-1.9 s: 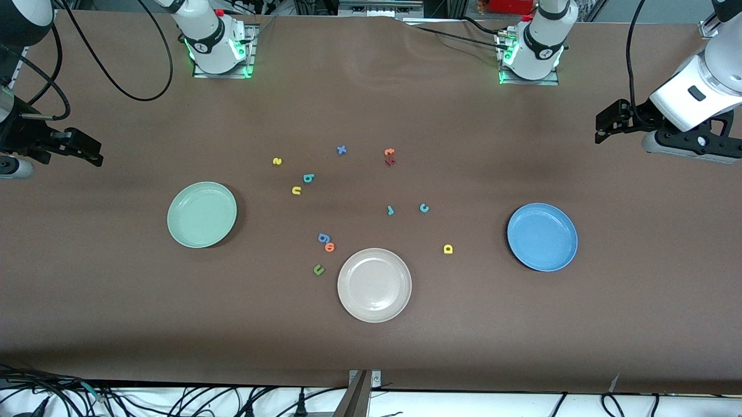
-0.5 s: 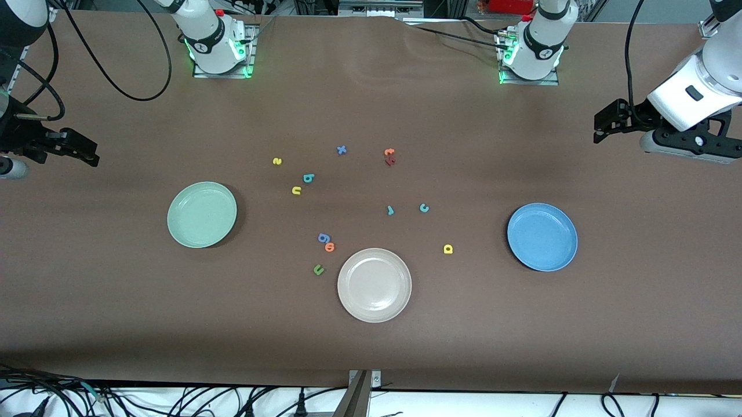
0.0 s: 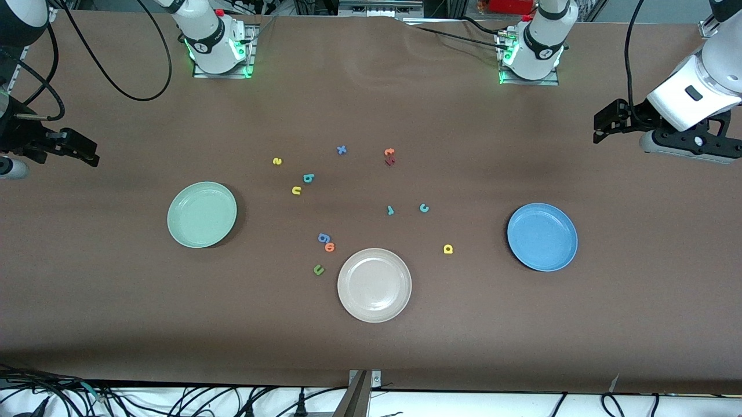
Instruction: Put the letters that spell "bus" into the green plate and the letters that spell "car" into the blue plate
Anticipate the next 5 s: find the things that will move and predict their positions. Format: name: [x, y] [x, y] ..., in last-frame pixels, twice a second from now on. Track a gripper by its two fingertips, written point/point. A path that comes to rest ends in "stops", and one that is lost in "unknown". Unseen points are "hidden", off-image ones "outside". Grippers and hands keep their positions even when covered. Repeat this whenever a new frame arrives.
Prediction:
robot's left gripper: [595, 141]/[641, 150] [595, 141]/[641, 150] [595, 141]/[641, 150] [595, 141]/[641, 150] [595, 141]/[641, 150] [595, 141]/[641, 150] [595, 141]/[641, 150] [595, 141]/[641, 150] [595, 141]/[641, 150] [594, 142]/[640, 150] [557, 151]/[598, 163]

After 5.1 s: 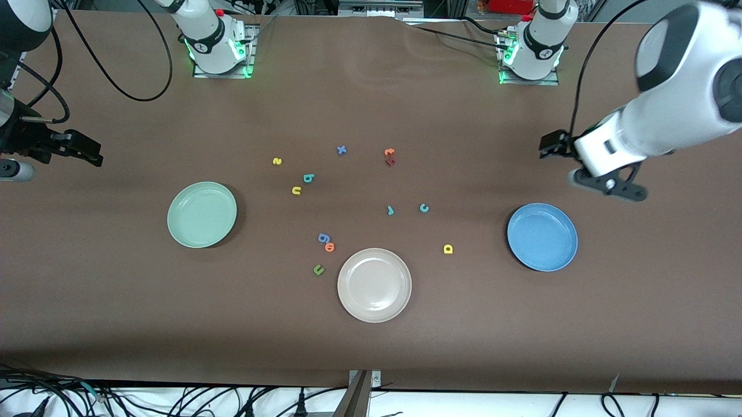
teal letter c: [424, 209] [424, 209] [424, 209] hidden hidden hidden hidden hidden hidden [547, 232] [547, 232]
robot's left gripper: [543, 156]/[581, 168] [461, 198]/[492, 212] [419, 205]/[446, 220] [411, 203]/[436, 216] [413, 203]/[426, 209] [427, 206]/[436, 210] [481, 218]/[490, 223] [515, 225]/[524, 233] [484, 215]/[509, 232] [420, 198]/[449, 206] [377, 201]/[406, 205]
robot's right gripper: [52, 159]/[99, 162] [88, 176]/[133, 176] [100, 185]/[144, 183] [144, 193]/[183, 194] [208, 188]/[242, 195] [247, 177]/[277, 185] [262, 162]/[290, 168] [265, 156]/[292, 162] [264, 154]/[292, 159] [263, 155]/[290, 159] [268, 159]/[285, 161]

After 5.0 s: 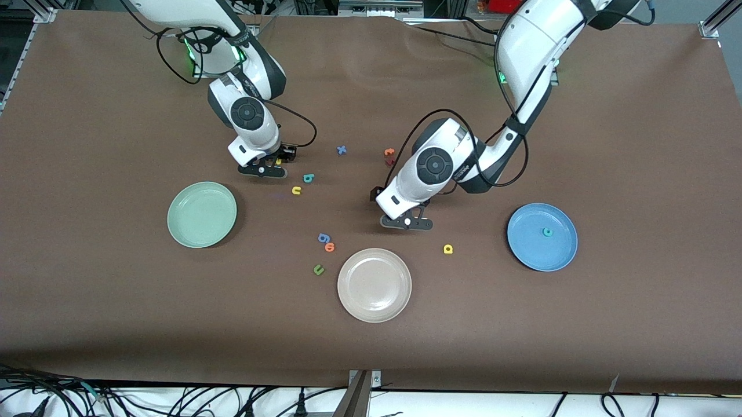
yellow letter s: [277, 161] hidden hidden hidden [268, 164] [244, 173] [221, 181] [205, 190] [203, 198] [201, 207] [201, 207]
robot's left gripper: [378, 201]/[407, 204] [382, 208]/[402, 212] [388, 214]/[393, 215] [397, 217]/[401, 218] [438, 224]/[443, 225] [523, 241]/[527, 244] [524, 236]/[538, 245] [472, 221]/[498, 238] [435, 242]/[461, 259] [441, 246]/[467, 262] [432, 239]/[453, 255]
robot's right gripper: [268, 158]/[285, 160] [263, 163]/[280, 166] [264, 164]/[281, 166] [268, 162]/[285, 164] [275, 162]/[285, 163] [274, 165]/[282, 166] [224, 181]/[233, 181] [191, 192]/[199, 191] [189, 206]/[205, 204] [195, 201]/[226, 201] [252, 187]/[281, 194]

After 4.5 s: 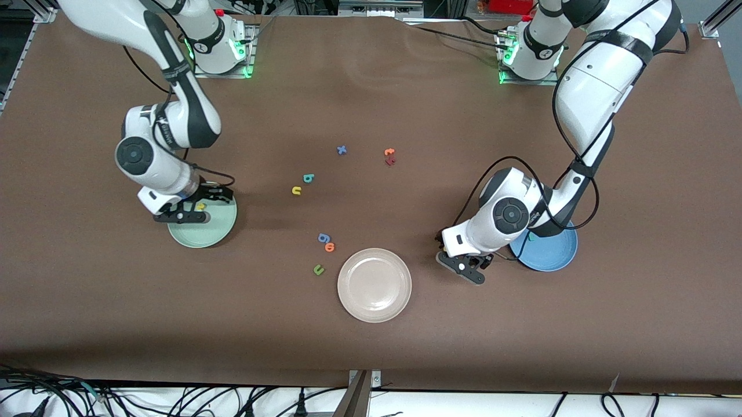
yellow letter u: [297, 190] hidden hidden hidden [297, 190] [297, 190] [260, 194] [204, 201] [205, 207] hidden [212, 209]
robot's left gripper: [440, 246]/[467, 262] [432, 239]/[453, 255] [437, 244]/[447, 252] [447, 243]/[455, 250] [501, 233]/[510, 239] [537, 233]/[554, 247] [528, 227]/[554, 249] [549, 197]/[584, 217] [608, 167]/[657, 182] [593, 156]/[638, 165] [599, 136]/[645, 145]
robot's right gripper: [196, 200]/[227, 201] [253, 187]/[282, 194] [271, 189]/[297, 198] [278, 186]/[304, 194] [284, 186]/[306, 192] [291, 189]/[300, 192] [255, 192]/[266, 194] [197, 197]/[208, 197] [194, 204]/[209, 204] [203, 193]/[230, 194] [267, 181]/[293, 187]

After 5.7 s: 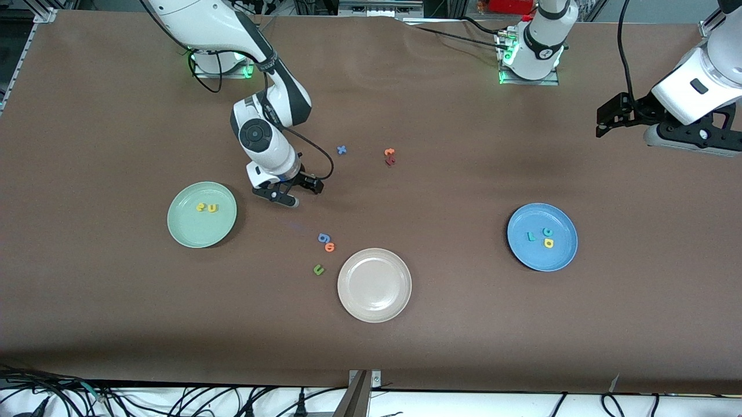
teal letter b: hidden hidden [310, 180] [301, 182] [271, 187] [216, 195] [205, 198] stops
robot's right gripper: [292, 183]/[316, 191] [299, 175]/[323, 180] [304, 177]/[319, 180] [306, 178]/[317, 180] [269, 185]/[280, 186] [206, 193]/[217, 192] [196, 198]/[213, 198] [167, 198]/[198, 197] [92, 172]/[131, 171] [40, 175]/[88, 175] [43, 182]/[91, 182]

